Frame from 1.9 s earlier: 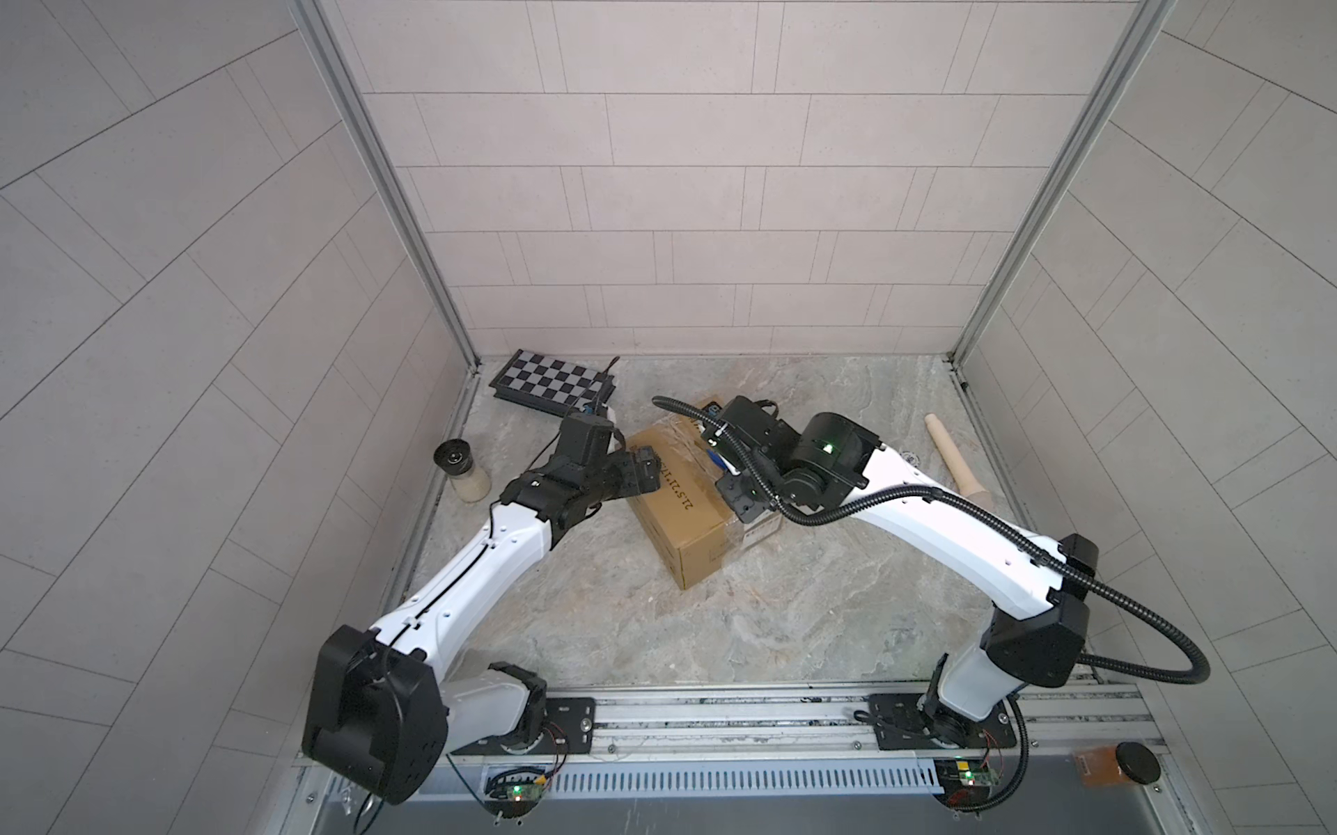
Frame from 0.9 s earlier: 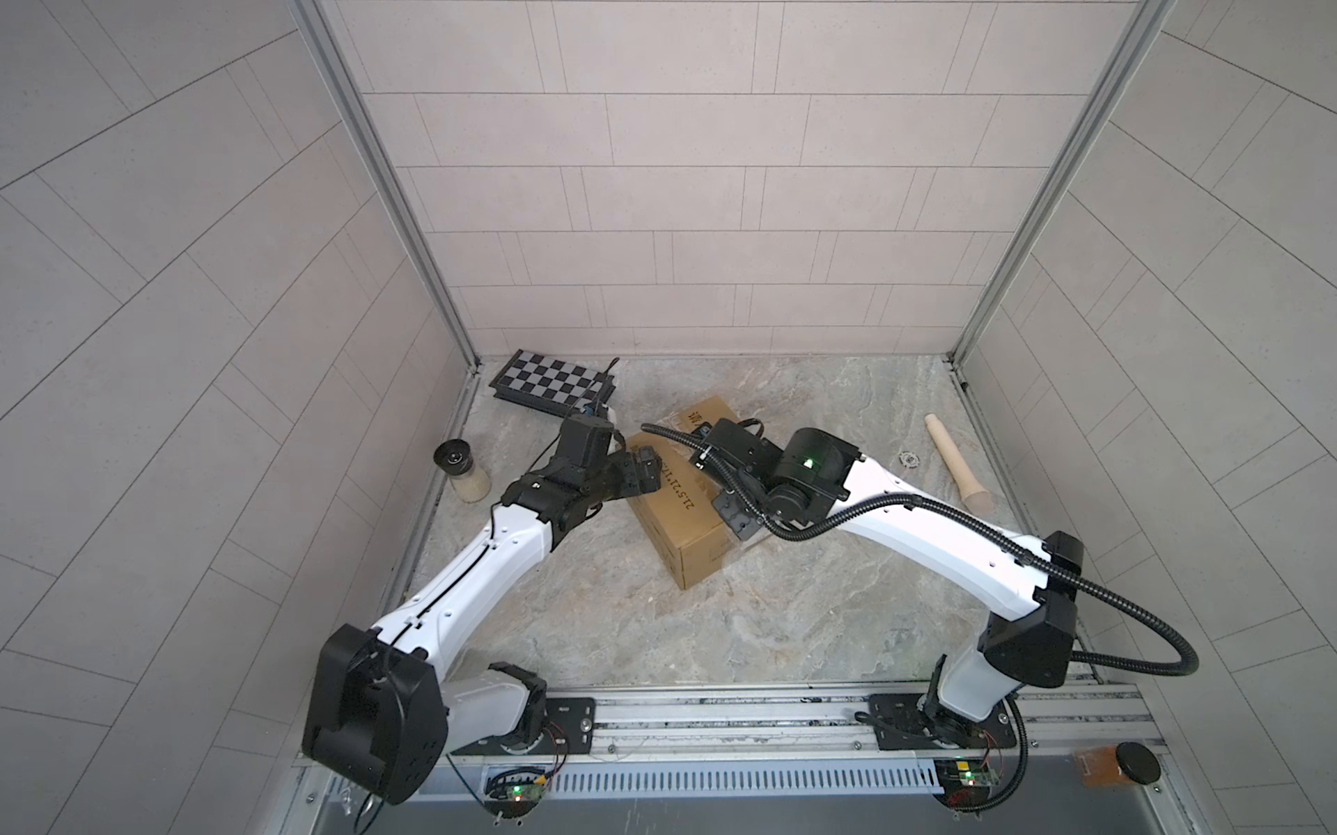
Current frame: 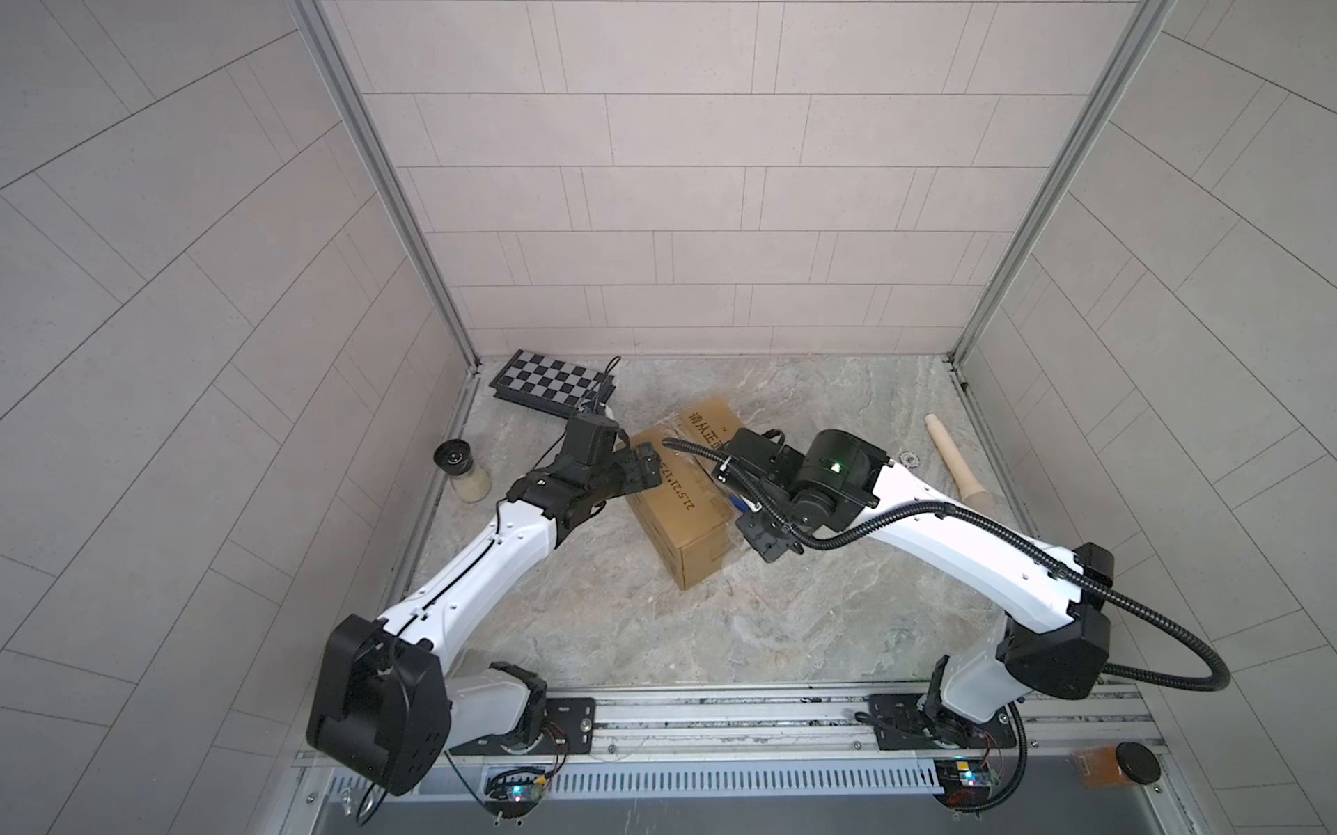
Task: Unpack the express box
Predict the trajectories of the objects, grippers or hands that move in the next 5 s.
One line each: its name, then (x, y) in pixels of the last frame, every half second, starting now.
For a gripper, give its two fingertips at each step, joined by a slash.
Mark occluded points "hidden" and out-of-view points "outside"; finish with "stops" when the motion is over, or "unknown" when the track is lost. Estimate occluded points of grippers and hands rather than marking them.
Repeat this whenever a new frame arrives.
blue utility knife: (737, 501) (733, 497) (731, 499) (742, 507) (735, 505) (752, 516) (749, 518) (746, 520) (751, 513) (788, 470) (774, 463)
right gripper: (739, 518)/(752, 507) (733, 511)/(746, 501) (731, 514)/(744, 503) (746, 524)/(758, 514) (737, 524)/(750, 514) (758, 534)/(771, 524) (755, 536)/(768, 525) (752, 537)/(765, 527) (757, 530)/(770, 520) (793, 488)/(807, 480) (778, 480)/(793, 472)

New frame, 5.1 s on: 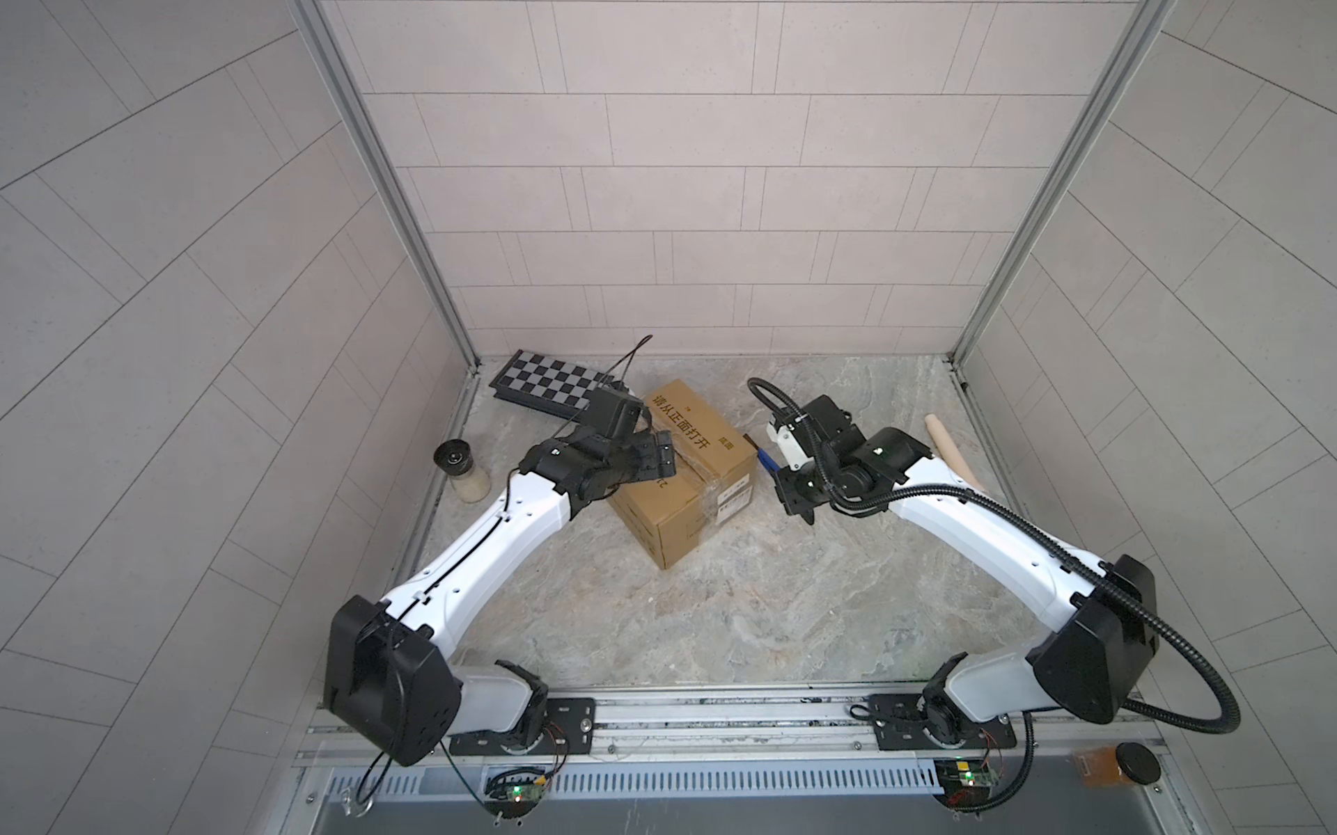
brown cardboard box: (679, 472) (677, 472) (665, 472) (661, 472) stops
blue utility knife: (769, 463) (769, 463) (758, 470) (756, 473) (756, 476) (751, 481) (748, 480) (790, 468) (783, 484) (790, 505) (790, 505)
left gripper: (675, 470)/(671, 438) (683, 472)/(681, 440) (704, 461)/(700, 430) (706, 463)/(704, 433) (711, 458)/(706, 429) (711, 450)/(718, 421) (714, 445)/(727, 415) (675, 434)/(681, 403) (648, 436)/(648, 403) (641, 445)/(639, 415) (637, 447)/(641, 420)
right gripper: (773, 480)/(788, 472) (771, 480)/(785, 472) (762, 489)/(777, 480) (760, 492)/(775, 484) (760, 496)/(775, 488) (755, 500)/(770, 492) (754, 499)/(769, 491) (792, 488)/(806, 480) (783, 501)/(798, 493) (790, 463)/(796, 447) (698, 463)/(704, 447)

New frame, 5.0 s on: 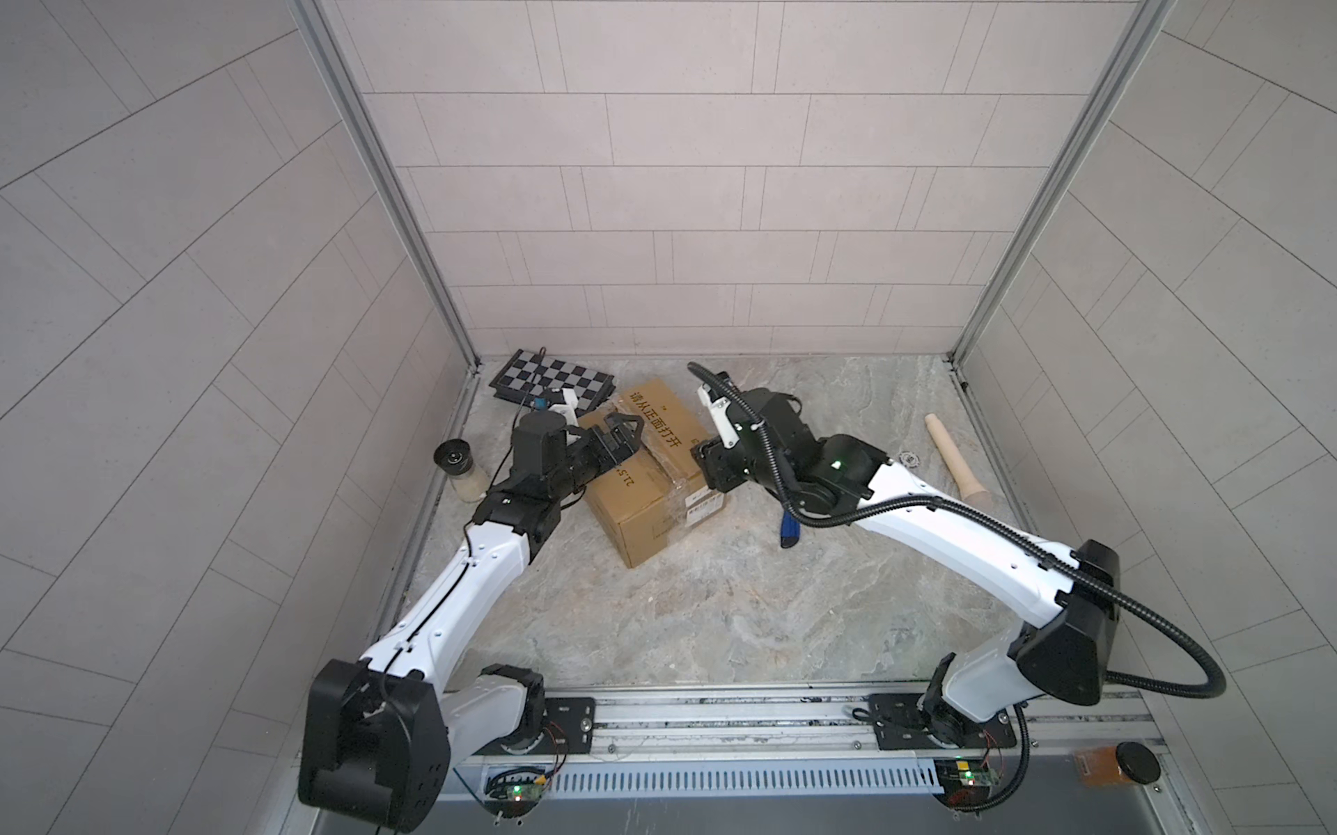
brown cardboard box: (652, 472) (652, 472) (652, 470) (656, 462) (662, 458) (663, 465) (666, 469) (672, 467) (677, 466) stops
left gripper: (637, 447)/(641, 420) (625, 447)/(629, 420) (625, 446)/(630, 419) (630, 441)/(636, 414) (641, 439)/(647, 411) (668, 450)/(673, 422) (689, 460)/(693, 430) (686, 463)/(691, 433) (682, 465)/(688, 433) (674, 460)/(682, 429) (633, 454)/(636, 420)
right gripper: (698, 463)/(704, 447) (658, 484)/(666, 470) (665, 466)/(675, 453) (717, 434)/(722, 416) (746, 431)/(746, 409) (747, 470)/(747, 439) (750, 502)/(750, 464) (758, 509)/(759, 470) (765, 514)/(768, 474) (768, 517)/(772, 476) (789, 489)/(790, 448)

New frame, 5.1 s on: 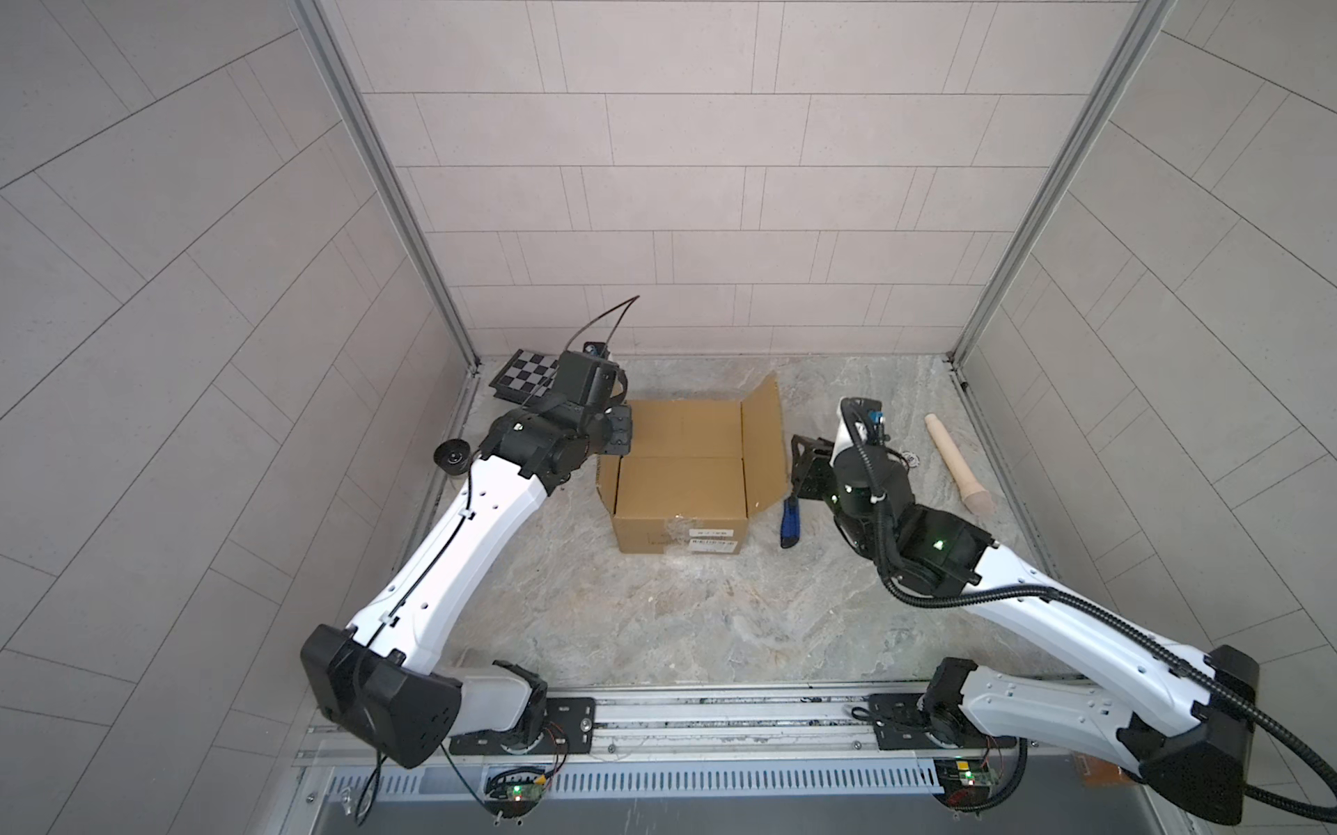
brown cardboard box: (687, 468) (693, 466) (701, 466) (715, 468) (718, 469) (725, 470) (724, 472) (723, 472) (722, 474) (720, 471) (714, 459)
right gripper: (794, 482)/(794, 440) (743, 472)/(739, 437) (719, 465)/(714, 435) (789, 473)/(784, 440) (787, 471)/(778, 442) (761, 452)/(751, 424) (728, 471)/(720, 445) (718, 501)/(710, 476) (708, 503)/(701, 479) (705, 498)/(699, 476) (702, 470)/(698, 443)

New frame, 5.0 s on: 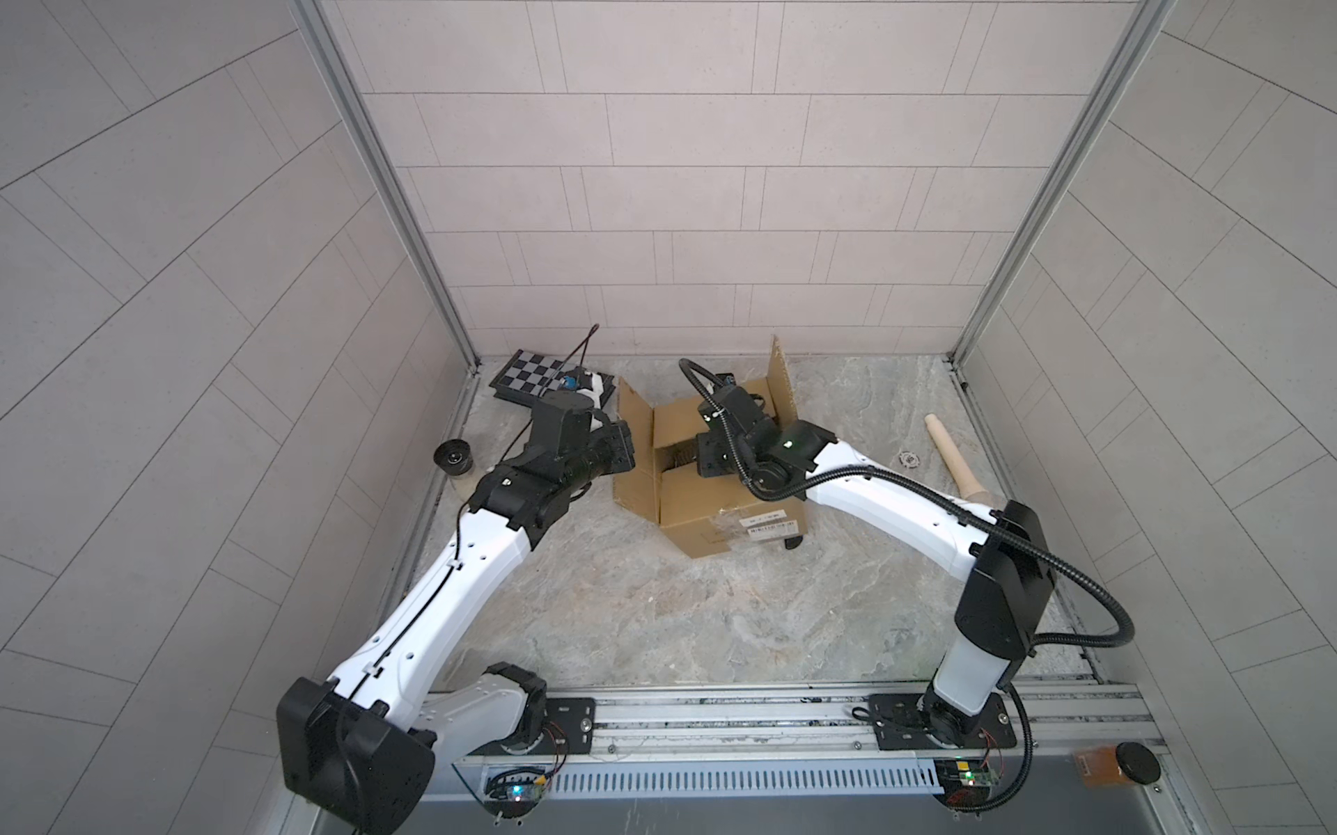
brown cardboard box: (714, 459) (708, 468) (706, 470) (698, 469) (684, 462) (674, 457) (680, 457) stops
brown bubble-wrapped package: (700, 466) (696, 453) (690, 423) (723, 403) (811, 400) (879, 408) (863, 454) (841, 451) stops
left gripper: (631, 468)/(627, 428) (629, 468)/(625, 428) (629, 466)/(625, 427) (624, 461)/(620, 422) (613, 450)/(609, 411) (605, 440)/(601, 402) (608, 436)/(606, 399) (611, 435)/(609, 399) (615, 435)/(608, 394) (588, 457)/(570, 411) (561, 510)/(530, 464)
right gripper: (702, 470)/(698, 443) (696, 466)/(691, 438) (700, 433)/(694, 397) (738, 413)/(733, 370) (827, 411)/(827, 366) (893, 416)/(898, 374) (867, 443)/(877, 415) (849, 436)/(855, 413) (844, 435)/(849, 412) (875, 472)/(885, 443) (864, 513)/(870, 483)

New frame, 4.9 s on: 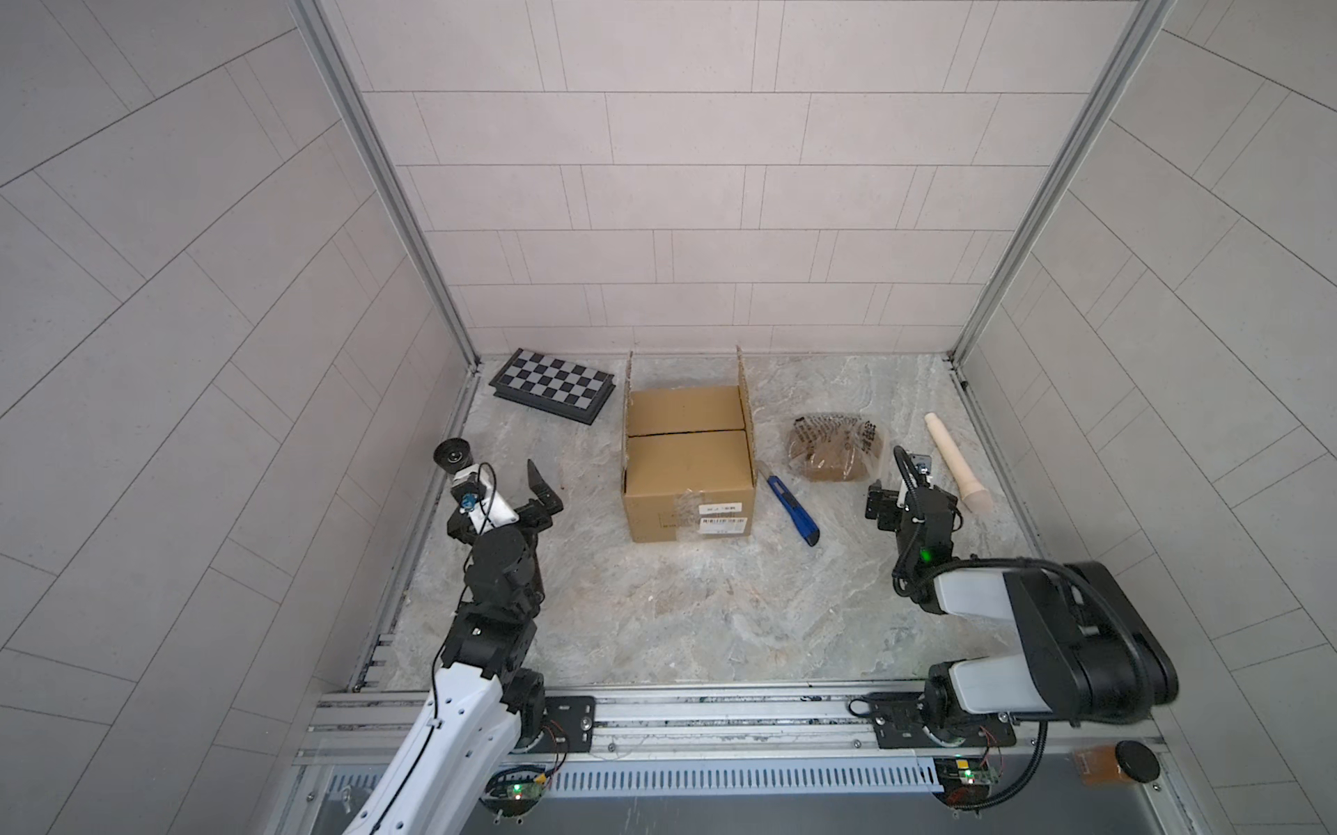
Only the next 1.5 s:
left gripper: (560, 507)/(529, 459) (564, 520)/(537, 484) (580, 501)/(558, 463) (585, 493)/(566, 453)

